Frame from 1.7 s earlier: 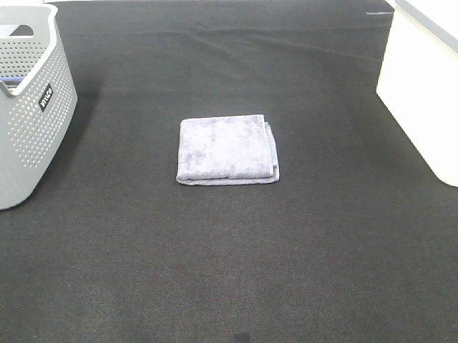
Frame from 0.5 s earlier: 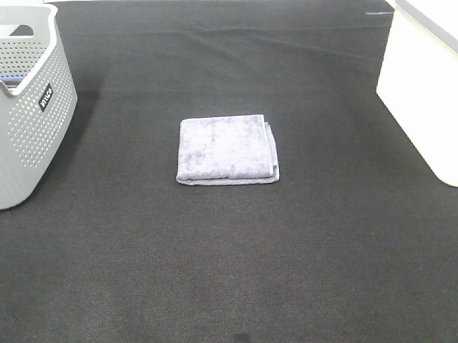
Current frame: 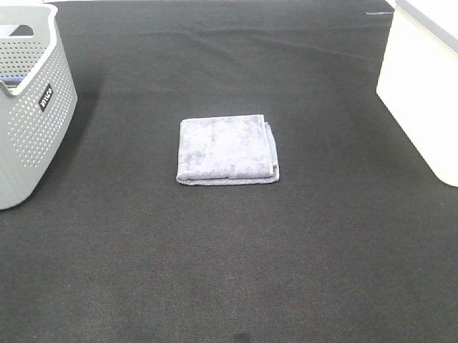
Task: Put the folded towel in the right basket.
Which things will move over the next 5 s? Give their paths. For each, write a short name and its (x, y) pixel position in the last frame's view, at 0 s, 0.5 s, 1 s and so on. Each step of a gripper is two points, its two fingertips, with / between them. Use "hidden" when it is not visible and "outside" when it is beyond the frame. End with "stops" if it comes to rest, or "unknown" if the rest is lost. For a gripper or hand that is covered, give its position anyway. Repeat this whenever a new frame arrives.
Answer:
black robot gripper: outside outside outside outside outside outside outside outside (321, 46)/(358, 54) (281, 105)/(311, 117) (271, 128)/(299, 142)

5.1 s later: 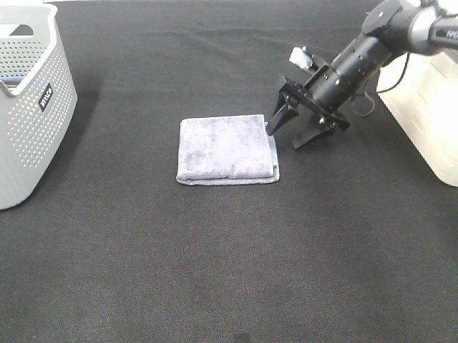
folded lavender towel: (228, 150) (227, 150) (226, 150) (254, 114) (316, 31) (412, 5) hidden hidden hidden hidden hidden
black robot gripper: (268, 134)/(296, 148) (253, 147)/(279, 159) (245, 156)/(262, 156) (260, 103)/(269, 103) outside outside outside outside outside outside outside

